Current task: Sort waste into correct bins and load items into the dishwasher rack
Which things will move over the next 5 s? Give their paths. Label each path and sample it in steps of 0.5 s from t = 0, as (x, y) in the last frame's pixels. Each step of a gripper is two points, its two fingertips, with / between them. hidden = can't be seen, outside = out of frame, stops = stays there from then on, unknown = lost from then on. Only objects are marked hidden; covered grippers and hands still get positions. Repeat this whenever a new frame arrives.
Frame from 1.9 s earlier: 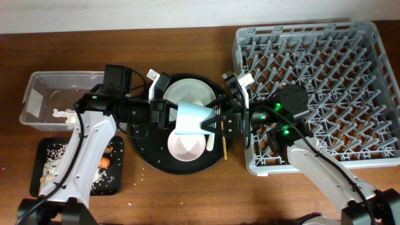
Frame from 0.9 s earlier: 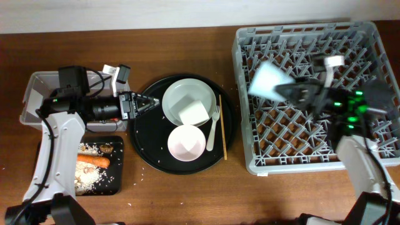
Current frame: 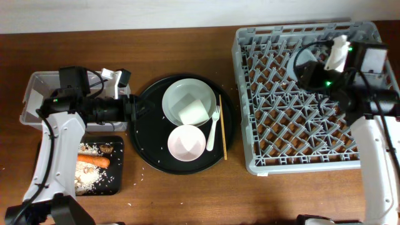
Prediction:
light blue cup: (302, 65) (274, 111) (271, 122) (268, 132) (265, 136) stops
white cup: (194, 113) (194, 113) (194, 113) (194, 113) (194, 113) hidden hidden hidden hidden (203, 100) hidden
robot's left gripper: (145, 105)/(154, 105) (147, 108)/(158, 108) (146, 109)/(158, 109) (146, 109)/(158, 109) (181, 79)/(207, 84) (175, 112)/(204, 112) (171, 111)/(188, 110) (172, 109)/(188, 111) (177, 108)/(177, 108) (195, 103)/(215, 87) (205, 112)/(220, 89)
robot's right gripper: (298, 70)/(312, 73) (274, 109)/(287, 111) (270, 125)/(284, 125) (263, 128)/(287, 128) (251, 109)/(279, 109) stops

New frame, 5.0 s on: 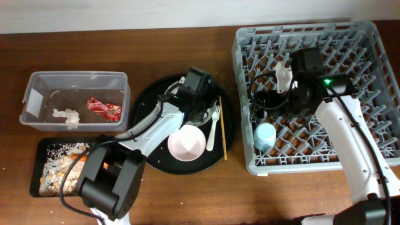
white cup: hidden (203, 100) (199, 96) (196, 97) (201, 97) (193, 96) (182, 85) (189, 85) (199, 92) (200, 97) (240, 101)
robot's left gripper: (205, 112)/(220, 89) (194, 104)/(206, 81) (193, 99)/(210, 81) (191, 95)/(209, 90) (201, 95)/(211, 91) (200, 93)/(201, 92) (189, 79)/(189, 79) (194, 91)/(194, 91) (202, 96)/(202, 96) (201, 96)/(201, 97) (185, 86)/(184, 87)
robot's right gripper: (251, 109)/(279, 109) (251, 109)/(279, 109) (251, 109)/(279, 109) (251, 109)/(279, 109) (251, 109)/(279, 109) (251, 109)/(279, 109) (251, 109)/(279, 109) (218, 111)/(221, 94) (209, 107)/(217, 85) (205, 107)/(208, 94) (232, 92)/(240, 85)

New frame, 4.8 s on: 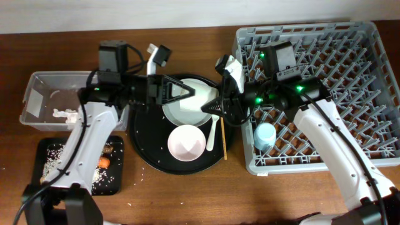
white cup: (200, 99) (300, 103) (313, 124) (307, 130) (302, 132) (298, 134) stops
robot's left gripper: (196, 92)/(195, 93) (185, 84)/(185, 85) (181, 89)/(205, 87) (180, 89)/(204, 87) (180, 89)/(204, 87) (180, 89)/(204, 87) (184, 87)/(206, 85) (90, 81)/(110, 65) stops
robot's right gripper: (204, 107)/(208, 95) (306, 93)/(323, 97) (308, 122)/(325, 127) (305, 127)/(321, 132) (302, 124)/(318, 129) (291, 132)/(323, 141) (236, 116)/(266, 111) (196, 127)/(219, 118) (211, 123)/(223, 120) (217, 125)/(227, 123) (221, 126)/(229, 125)

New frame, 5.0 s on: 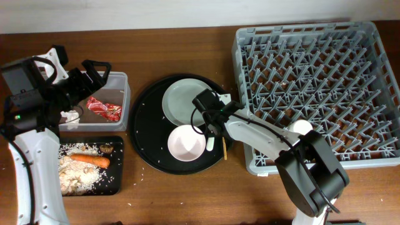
wooden chopstick: (223, 128) (238, 111) (259, 88) (270, 77) (271, 77) hidden (259, 91) stops
white plastic fork: (213, 128) (213, 128) (213, 128) (213, 128) (213, 128) (213, 128) (213, 128) (213, 128) (213, 126) (245, 78) (204, 76)
robot's right gripper: (222, 126)/(230, 125) (224, 128)/(224, 128) (261, 83)/(261, 83) (264, 71)/(267, 71) (265, 75)/(270, 74) (215, 110)/(219, 110) (211, 125)/(217, 126) (212, 126)/(219, 127) (214, 124)/(215, 124) (275, 78)/(275, 78) (264, 66)/(268, 65)

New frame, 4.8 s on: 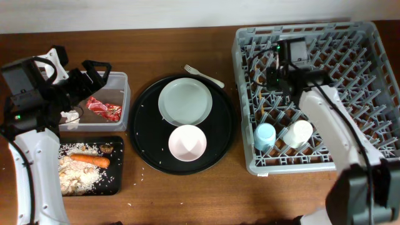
pale grey plate: (185, 102) (185, 102) (185, 102) (224, 90) (263, 79) (302, 67) (307, 67) stops
pink bowl: (188, 142) (188, 142) (188, 142) (189, 144) (190, 145) (191, 146) (191, 146) (190, 146) (189, 148) (188, 151) (187, 158)
round black tray: (182, 124) (182, 124) (182, 124) (182, 124) (182, 124) (182, 124) (182, 124) (182, 125) (181, 127) (180, 129) (178, 136)
robot's right gripper: (280, 73)/(281, 73) (204, 96)/(214, 92) (200, 94)/(212, 90) (205, 92)/(205, 92) (375, 39)/(375, 39) (323, 51)/(336, 46) (217, 59)/(233, 51) (206, 76)/(218, 69) (197, 71)/(208, 64) (200, 72)/(211, 64) (200, 79)/(210, 71)

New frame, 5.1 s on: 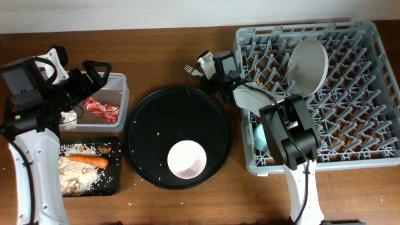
white plastic fork: (204, 77) (204, 82) (204, 82) (208, 78) (205, 79) (198, 83) (196, 83) (195, 81) (229, 74) (279, 70) (277, 79)
robot's right gripper: (201, 78)/(209, 72) (201, 86)/(211, 79) (205, 88)/(209, 85) (198, 74)/(209, 65) (200, 70)/(204, 67) (197, 74)/(200, 73) (181, 79)/(193, 70) (186, 76)/(189, 74) (213, 52)/(216, 50) (280, 56)/(284, 56) (247, 61)/(258, 57)

